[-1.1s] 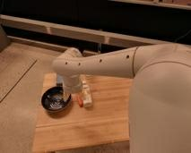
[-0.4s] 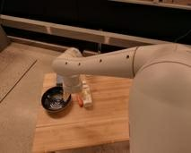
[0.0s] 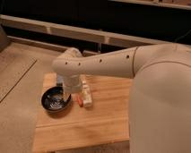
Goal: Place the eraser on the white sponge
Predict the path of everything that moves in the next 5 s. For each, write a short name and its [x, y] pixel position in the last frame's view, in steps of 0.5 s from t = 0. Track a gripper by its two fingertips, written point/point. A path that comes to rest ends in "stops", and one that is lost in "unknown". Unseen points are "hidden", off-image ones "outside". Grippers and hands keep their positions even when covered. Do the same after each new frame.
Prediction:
robot's right gripper: [66, 101]/[85, 99] [66, 101]/[85, 99] [66, 101]/[85, 99] [66, 101]/[85, 99] [65, 98]/[84, 96] [62, 85]/[80, 82] [63, 85]/[81, 83] [68, 81]/[85, 78] [69, 77]/[84, 74] [70, 76]/[85, 73] [73, 76]/[87, 74]

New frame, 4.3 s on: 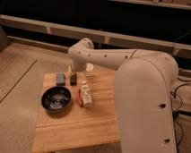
black eraser: [73, 79] [73, 79] [73, 79] [73, 79] [73, 79] [74, 79] [75, 79] [74, 75] [72, 65] [71, 63] [64, 69]
robot's right gripper: [69, 76]/[84, 73] [73, 76]/[88, 74] [72, 75]/[86, 73] [69, 78]/[82, 75] [67, 80]/[79, 77] [70, 83]/[82, 80] [74, 83]/[77, 82] [75, 77]/[76, 77] [74, 67]/[75, 67] [72, 66]/[73, 66] [65, 71]/[66, 70]

